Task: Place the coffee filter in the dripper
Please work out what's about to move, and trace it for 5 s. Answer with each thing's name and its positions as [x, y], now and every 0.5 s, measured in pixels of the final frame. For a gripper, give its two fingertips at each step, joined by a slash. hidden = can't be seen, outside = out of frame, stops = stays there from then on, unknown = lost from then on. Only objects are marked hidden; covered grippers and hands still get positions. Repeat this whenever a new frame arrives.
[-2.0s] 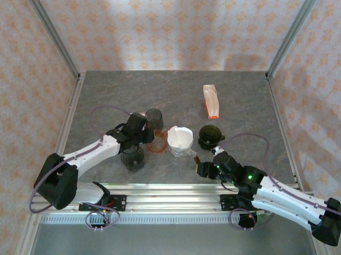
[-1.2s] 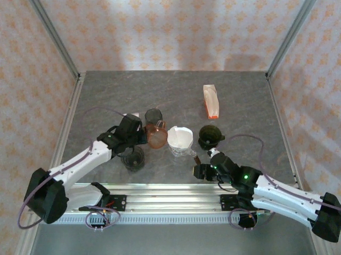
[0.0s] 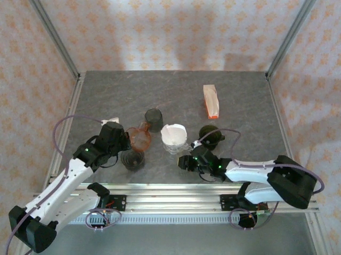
amber glass pitcher: [139, 139] [136, 140] [134, 141] [133, 142] [142, 145] [158, 150] [174, 155] [177, 156] stops
clear dripper with paper liner: [175, 140] [167, 129] [159, 119] [151, 110] [148, 107] stops
smoky carafe with wooden handle: [154, 120] [153, 120] [149, 114] [144, 109] [142, 107] stops
robot's left gripper: [126, 138]/[126, 138] [122, 139]/[122, 139] [119, 141]/[119, 141] [118, 143]/[118, 143] [120, 143]/[120, 143] [142, 147]/[142, 147] [165, 149]/[165, 149] [168, 150]/[169, 150] [164, 143]/[175, 146] [140, 131]/[160, 133] [129, 140]/[148, 141]
robot's right gripper: [180, 161]/[186, 162] [171, 149]/[177, 150] [162, 141]/[168, 141] [154, 131]/[160, 131] [156, 133]/[164, 134] [173, 137]/[183, 137] [196, 139]/[206, 140] [198, 143]/[209, 145] [204, 142]/[215, 144] [214, 128]/[224, 131] [216, 130]/[223, 132]

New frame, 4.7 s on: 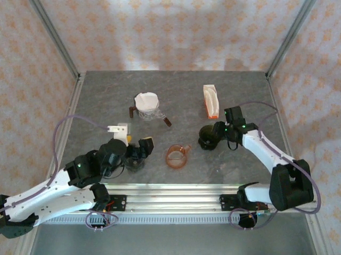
dark green dripper: [210, 137] [207, 135] [205, 133] [191, 140] [177, 147] stops
robot's left gripper: [132, 137]/[151, 138] [129, 141]/[148, 142] [127, 142]/[146, 142] [125, 142]/[144, 142] stops
robot's right gripper: [216, 130]/[225, 133] [216, 130]/[221, 132] [214, 130]/[214, 130] [200, 138]/[200, 138] [187, 141]/[187, 141] [185, 140]/[185, 140] [180, 140]/[189, 140] [181, 140]/[189, 140] [186, 141]/[186, 141] [187, 142]/[187, 142] [183, 142]/[193, 142]

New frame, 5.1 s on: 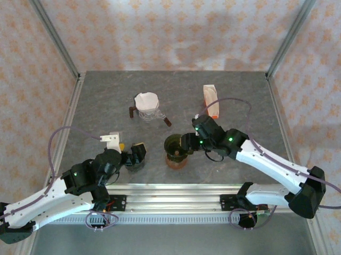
white paper coffee filter: hidden hidden hidden hidden hidden hidden hidden hidden hidden [219, 99] [205, 118]
robot's right gripper: [183, 142]/[193, 142] [181, 143]/[189, 143] [190, 134]/[203, 135] [207, 106]/[214, 108] [210, 93]/[214, 93] [211, 90]/[214, 91] [211, 91]/[213, 92] [211, 92]/[212, 92] [213, 90]/[213, 90] [221, 87]/[221, 87] [212, 106]/[212, 106]

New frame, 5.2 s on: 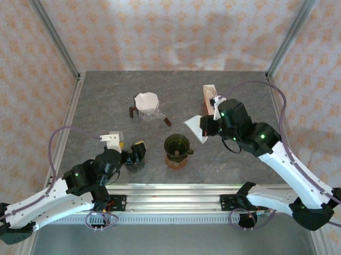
white paper coffee filter: [198, 128] [192, 145] [183, 145] [180, 145] [178, 145] stops
robot's left gripper: [124, 142]/[142, 142] [124, 143]/[143, 143] [127, 142]/[146, 143] [129, 143]/[147, 144] [130, 143]/[148, 145] [138, 142]/[151, 144] [157, 134]/[173, 138] [159, 137]/[170, 140] [159, 140]/[168, 143] stops
robot's right gripper: [202, 120]/[202, 120] [193, 136]/[193, 136] [180, 135]/[180, 135] [174, 137]/[174, 137] [171, 142]/[174, 140] [177, 138]/[185, 134] [189, 140]/[199, 137] [192, 141]/[203, 138] [188, 140]/[197, 138] [185, 140]/[188, 139] [185, 138]/[185, 138]

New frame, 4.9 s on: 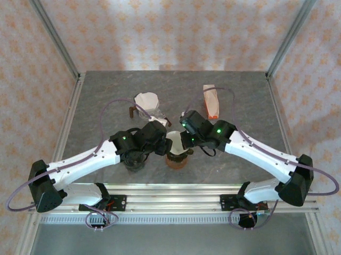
robot's right gripper: [186, 137]/[186, 137] [186, 139]/[186, 139] [183, 139]/[190, 137] [187, 138]/[194, 136] [181, 139]/[195, 135] [178, 145]/[191, 140] [178, 147]/[192, 143] [179, 148]/[192, 144] [183, 139]/[198, 135] [188, 140]/[202, 137] [184, 141]/[198, 138]

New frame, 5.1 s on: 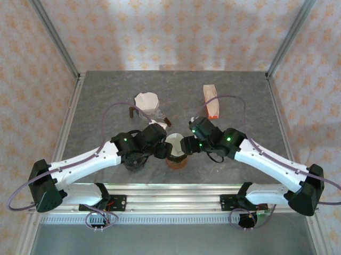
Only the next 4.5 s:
robot's left gripper: [157, 144]/[169, 148] [158, 145]/[169, 148] [155, 144]/[169, 148] [151, 137]/[164, 139] [145, 141]/[159, 143] [149, 157]/[157, 158] [163, 168]/[166, 169] [165, 167]/[166, 167] [146, 157]/[151, 157] [128, 158]/[135, 157]
robot's right gripper: [184, 144]/[197, 141] [187, 144]/[198, 141] [188, 144]/[199, 141] [186, 143]/[200, 140] [195, 142]/[209, 140] [197, 164]/[204, 163] [195, 166]/[200, 166] [191, 166]/[195, 166] [188, 166]/[191, 167] [185, 165]/[188, 166]

